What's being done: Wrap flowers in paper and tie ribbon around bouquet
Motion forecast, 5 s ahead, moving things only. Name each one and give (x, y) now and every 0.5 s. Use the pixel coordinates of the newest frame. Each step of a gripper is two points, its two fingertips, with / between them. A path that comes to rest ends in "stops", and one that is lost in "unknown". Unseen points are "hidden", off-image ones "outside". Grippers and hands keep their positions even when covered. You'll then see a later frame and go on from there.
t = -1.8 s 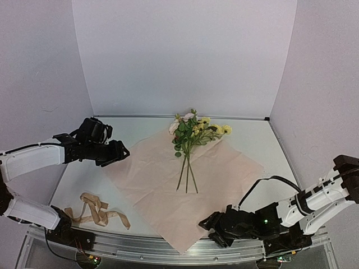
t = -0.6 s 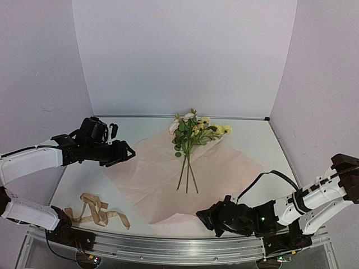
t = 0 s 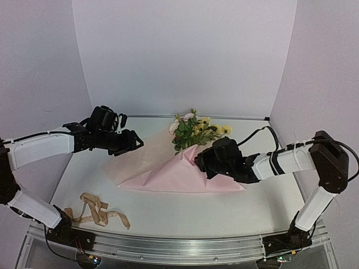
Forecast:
left gripper: (138, 148)/(144, 144) (145, 162)/(155, 157) (151, 177)/(157, 174) (153, 175)/(159, 173) (153, 172)/(158, 170) (148, 168)/(154, 166) (158, 182)/(163, 180) (164, 191)/(167, 189) (164, 193)/(167, 191) (160, 192)/(163, 191) (149, 192)/(152, 190)
right gripper: (195, 159)/(196, 162) (194, 156)/(196, 159) (196, 157)/(202, 165) (187, 165)/(197, 169) (180, 177)/(191, 178) (176, 194)/(184, 194) (182, 193)/(189, 194) (187, 194)/(194, 194) (195, 196)/(202, 196) (204, 197)/(210, 198) (209, 198)/(215, 199)

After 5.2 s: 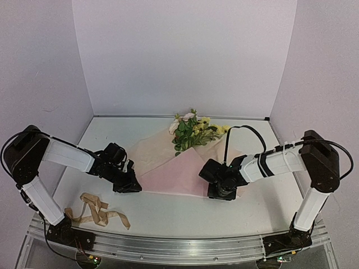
left gripper: (139, 192)/(142, 189) (126, 192)/(130, 189) (121, 180)/(124, 177) (143, 170)/(146, 167) (166, 170)/(169, 168) (177, 172)/(180, 170) (187, 175)/(191, 173) (194, 180)/(197, 178) (199, 187)/(202, 184) (200, 190)/(204, 188) (198, 190)/(202, 187)
right gripper: (209, 198)/(215, 199) (210, 197)/(216, 198) (213, 196)/(219, 197) (218, 196)/(224, 197) (225, 195)/(229, 197) (230, 193)/(233, 195) (235, 191)/(238, 194) (237, 191)/(239, 194) (238, 192)/(240, 195) (230, 187)/(232, 191) (213, 177)/(214, 183)

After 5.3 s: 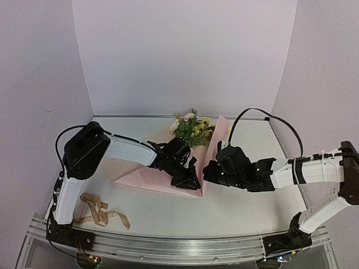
left gripper: (197, 189)/(201, 187) (165, 179)/(168, 176) (152, 189)/(155, 187) (151, 184)/(155, 182) (159, 163)/(165, 159) (162, 159)/(167, 156) (163, 160)/(167, 158) (162, 160)/(166, 158) (153, 145)/(162, 140) (165, 169)/(170, 166) (171, 180)/(175, 178)
right gripper: (203, 171)/(204, 178) (197, 174)/(197, 179) (182, 177)/(183, 180) (174, 183)/(176, 185) (172, 185)/(174, 187) (171, 184)/(174, 186) (177, 181)/(180, 185) (186, 191)/(189, 194) (186, 192)/(190, 195) (188, 192)/(191, 195) (193, 196)/(196, 200)

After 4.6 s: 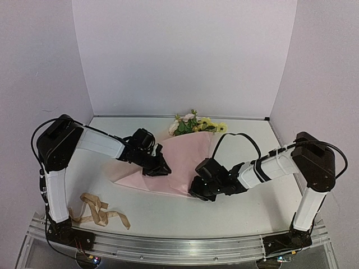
pink wrapping paper: (170, 166) (172, 171) (173, 175) stops
left gripper: (168, 175)/(172, 172) (172, 181)/(176, 179) (175, 187)/(179, 184) (171, 185)/(175, 183) (149, 178)/(154, 174) (125, 198)/(132, 192) (122, 199)/(128, 193) (124, 195)/(127, 192) (122, 197)/(125, 193) (121, 196)/(124, 192) (129, 187)/(131, 183)
right gripper: (188, 192)/(191, 195) (194, 197)/(197, 201) (196, 199)/(199, 202) (181, 185)/(183, 188) (177, 190)/(180, 193) (177, 193)/(180, 195) (177, 193)/(180, 195) (177, 193)/(180, 196) (176, 195)/(179, 197) stops

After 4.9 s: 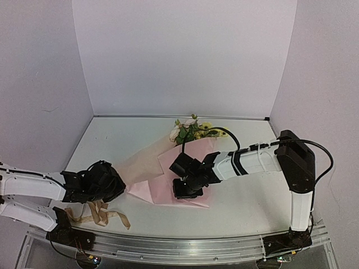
pink wrapping paper: (172, 175) (179, 172) (182, 171) (185, 170) (188, 170) (188, 171) stops
left gripper: (123, 191)/(126, 187) (151, 171)/(153, 167) (163, 170)/(165, 166) (175, 169)/(177, 165) (186, 170)/(189, 166) (194, 177)/(197, 174) (195, 185)/(198, 183) (195, 188)/(198, 186) (197, 187)/(201, 184) (193, 182)/(199, 179) (176, 163)/(181, 159)
right gripper: (175, 196)/(178, 198) (175, 197)/(179, 199) (180, 198)/(183, 200) (185, 198)/(187, 201) (189, 198)/(191, 201) (191, 194)/(195, 200) (197, 187)/(201, 193) (201, 172)/(210, 179) (203, 173)/(209, 177) (207, 178)/(210, 181) (209, 182)/(212, 184)

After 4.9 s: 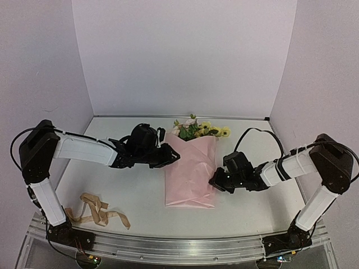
left gripper: (174, 161)/(180, 157) (181, 172)/(186, 168) (187, 182)/(192, 180) (190, 188)/(194, 186) (191, 191)/(194, 189) (192, 195)/(195, 192) (190, 195)/(194, 193) (188, 195)/(191, 193) (183, 191)/(187, 188) (177, 181)/(180, 178) (171, 172)/(174, 168)
right gripper: (209, 182)/(211, 184) (209, 182)/(212, 185) (210, 183)/(212, 185) (208, 181)/(210, 184) (203, 178)/(207, 181) (198, 174)/(203, 178) (197, 179)/(201, 182) (197, 188)/(200, 191) (197, 193)/(200, 196) stops

